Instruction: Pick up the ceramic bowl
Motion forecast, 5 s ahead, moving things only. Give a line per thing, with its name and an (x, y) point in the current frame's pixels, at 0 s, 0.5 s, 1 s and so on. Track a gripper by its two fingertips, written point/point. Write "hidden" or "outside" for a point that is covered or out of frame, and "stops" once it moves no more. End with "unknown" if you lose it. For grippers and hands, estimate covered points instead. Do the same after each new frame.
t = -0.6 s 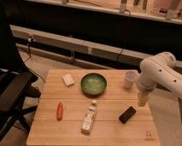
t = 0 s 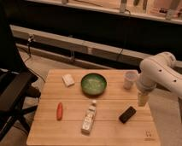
robot's right gripper: (140, 105)/(135, 85) (140, 105)/(135, 85) (140, 105)/(135, 85) (138, 104)/(133, 84) (136, 103)/(128, 83) (134, 101)/(125, 82) (132, 101)/(121, 82) (129, 100)/(117, 82) (126, 99)/(114, 82) (124, 99)/(112, 82) (122, 98)/(109, 82)

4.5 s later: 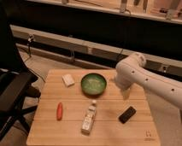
robot's right gripper: (124, 99)/(112, 82) (122, 98)/(109, 82) (121, 98)/(107, 83) (119, 97)/(105, 83) (117, 97)/(103, 83) (116, 97)/(102, 83) (115, 97)/(101, 84) (114, 98)/(100, 85) (113, 98)/(99, 86) (113, 98)/(98, 86) (112, 99)/(98, 87)

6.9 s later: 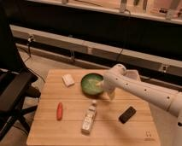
green ceramic bowl: (94, 84) (94, 84) (94, 84) (94, 84) (94, 84) (91, 83) (87, 83) (88, 82) (89, 81) (89, 80) (88, 79)
robot's right gripper: (111, 99)/(97, 88) (111, 99)/(97, 88) (111, 99)/(97, 88) (109, 97)/(95, 86) (106, 95)/(95, 87) (98, 91)/(95, 89) (98, 89)/(97, 88) (97, 87)/(96, 87) (101, 86)/(100, 85) (98, 85)/(97, 84) (101, 83)/(100, 83)

